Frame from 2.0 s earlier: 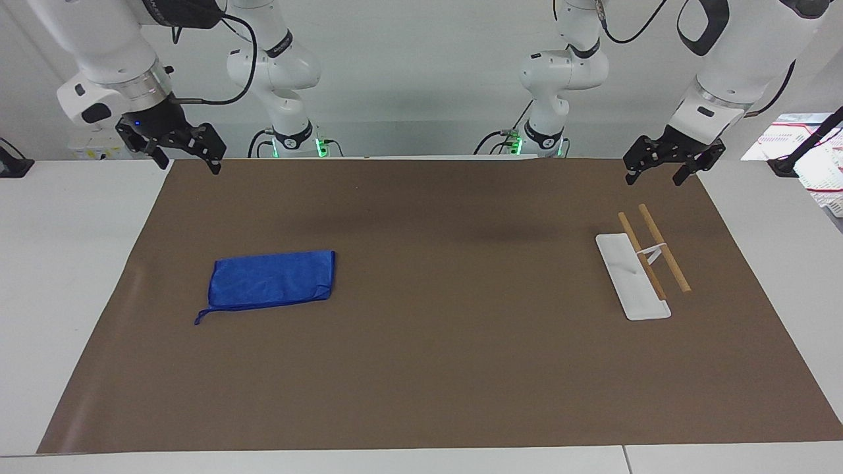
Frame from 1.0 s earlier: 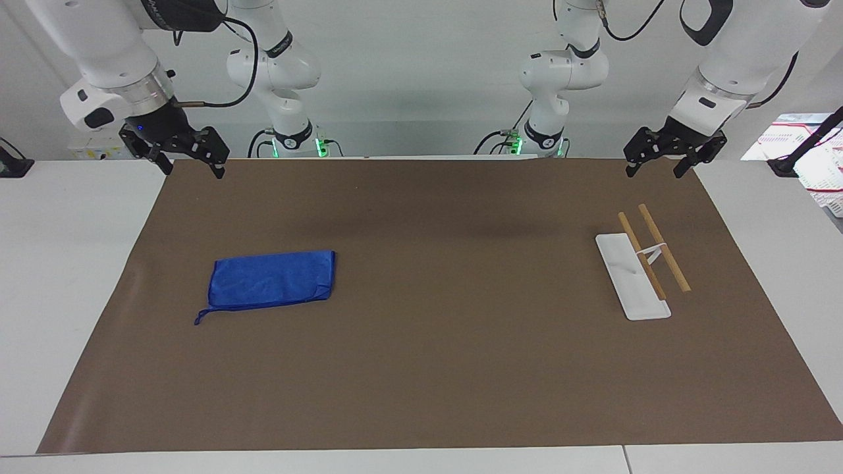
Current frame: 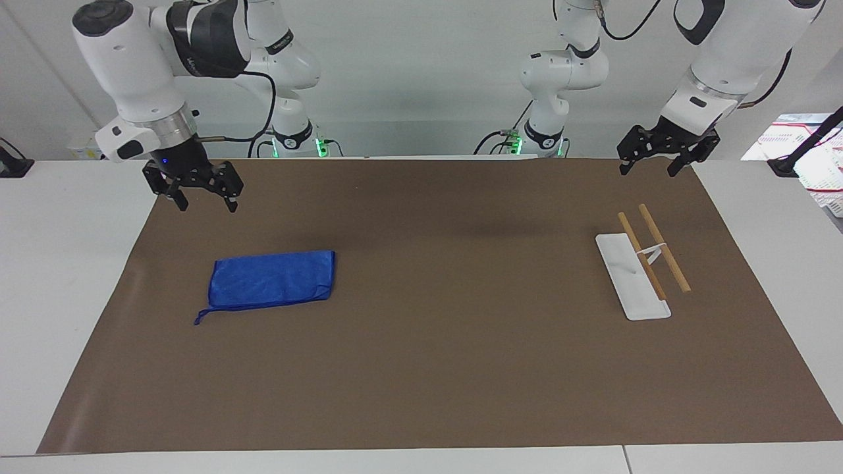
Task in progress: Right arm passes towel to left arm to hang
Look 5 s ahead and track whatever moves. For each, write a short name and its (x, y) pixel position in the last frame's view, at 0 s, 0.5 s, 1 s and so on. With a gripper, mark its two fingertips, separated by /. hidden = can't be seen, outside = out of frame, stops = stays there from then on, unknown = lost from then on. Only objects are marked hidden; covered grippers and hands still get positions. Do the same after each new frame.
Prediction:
blue towel: (271, 280) (271, 280) (271, 280) (271, 280) (270, 280) (269, 276) (288, 261) (347, 243) (432, 233) (486, 215) (493, 209)
robot's left gripper: (626, 171)/(670, 172) (626, 170)/(670, 171) (626, 164)/(671, 165) (627, 165)/(671, 166) (631, 176)/(675, 176) (629, 177)/(674, 179) (629, 175)/(675, 176) (615, 170)/(657, 174) (547, 194)/(576, 188) (521, 219)/(530, 197) (514, 234)/(513, 209)
robot's right gripper: (185, 207)/(231, 208) (212, 246)/(252, 245) (229, 270)/(266, 269) (235, 277)/(271, 274) (244, 283)/(264, 280) (252, 278)/(255, 277) (253, 249)/(256, 248) (327, 235)/(330, 235) (426, 220)/(428, 221) (477, 200)/(478, 201) (488, 196)/(488, 197)

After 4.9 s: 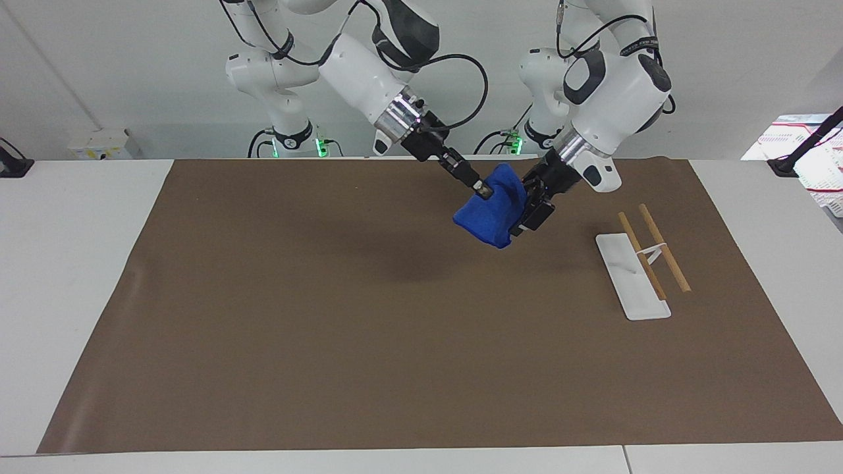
blue towel: (493, 208) (493, 211) (503, 214) (529, 239) (580, 238) (617, 241) (649, 245) (665, 250) (665, 254) (664, 255) (653, 261)
robot's left gripper: (514, 233)/(514, 207) (513, 231)/(512, 218) (523, 227)/(523, 226) (555, 226)/(555, 226) (607, 222)/(607, 221) (641, 218)/(640, 217) (690, 228)/(690, 227) (713, 230)/(712, 229) (716, 237)/(716, 237) (714, 240)/(713, 240) (719, 249)/(705, 231)
robot's right gripper: (488, 195)/(489, 196) (487, 197)/(488, 197) (486, 198)/(487, 198) (452, 215)/(459, 219) (369, 256)/(385, 256) (311, 263)/(344, 260) (261, 245)/(302, 246) (203, 208)/(247, 213) (165, 176)/(213, 183) (169, 169)/(217, 175) (173, 167)/(221, 172)

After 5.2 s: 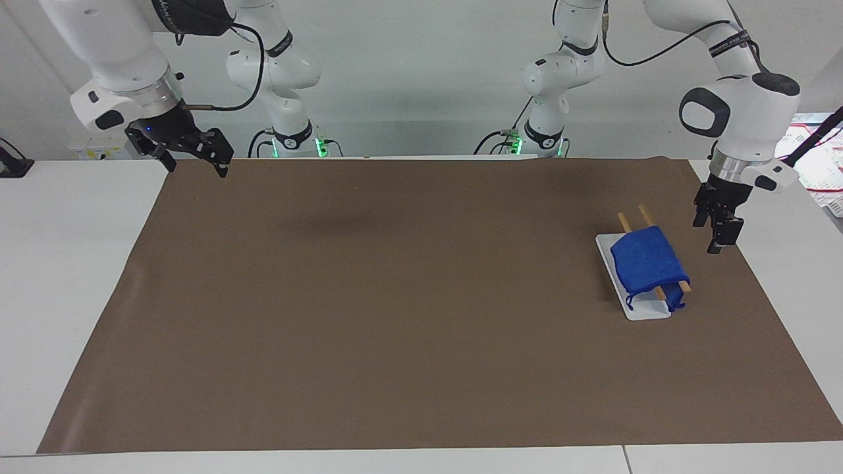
robot's left gripper: (714, 251)/(700, 227) (677, 244)/(697, 226) (631, 226)/(667, 217) (619, 202)/(659, 196) (617, 196)/(658, 192) (620, 193)/(662, 191) (626, 191)/(669, 189) (624, 190)/(667, 189) (620, 187)/(663, 187) stops

